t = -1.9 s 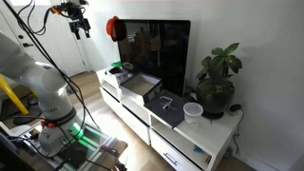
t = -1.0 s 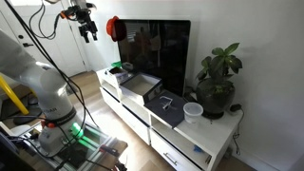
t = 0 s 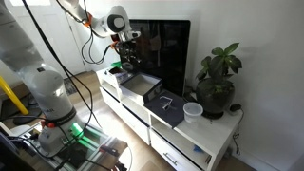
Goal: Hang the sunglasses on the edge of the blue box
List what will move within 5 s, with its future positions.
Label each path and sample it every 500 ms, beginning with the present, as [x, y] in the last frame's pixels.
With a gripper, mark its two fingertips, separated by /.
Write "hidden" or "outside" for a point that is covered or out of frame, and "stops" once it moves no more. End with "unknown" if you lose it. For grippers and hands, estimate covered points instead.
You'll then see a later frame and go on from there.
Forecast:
white-framed sunglasses: [166, 103] [166, 103] [166, 103] [166, 103] [166, 103] [166, 103] [166, 103] [166, 103] [166, 103] [163, 97] [160, 91]
gripper: [140, 65]/[133, 64] [145, 71]/[139, 69] [159, 89]/[151, 85] [166, 94]/[158, 90] [170, 99]/[162, 94] [173, 105]/[166, 100] [173, 107]/[168, 103] [170, 106]/[167, 103] [169, 104]/[168, 104] [164, 99]/[163, 99] [162, 92]/[161, 92]

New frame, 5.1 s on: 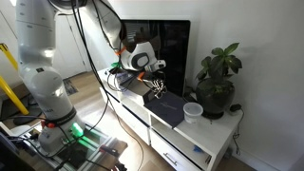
white-framed sunglasses: [160, 90] [154, 89] [149, 87] [144, 86] [140, 86] [136, 88] [133, 92] [134, 92] [134, 93] [133, 95] [134, 96]
gripper: [162, 91]/[161, 91] [155, 89]/[154, 89] [149, 86]/[147, 86] [148, 87]/[147, 87] [145, 86]/[144, 86] [138, 89]/[137, 89] [134, 93]/[134, 93] [136, 93]/[135, 93] [135, 94]/[134, 94] [133, 97]/[133, 97] [133, 97]/[133, 97]

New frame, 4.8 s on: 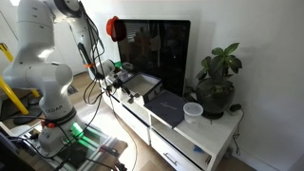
gripper: [133, 97]/[133, 97] [134, 98]/[134, 98] [135, 99]/[134, 99] [137, 97]/[137, 97] [135, 99]/[135, 99] [131, 96]/[131, 96] [131, 95]/[130, 95] [131, 86]/[128, 85] [134, 81]/[127, 79] [132, 83]/[124, 80] [136, 74]/[127, 73]

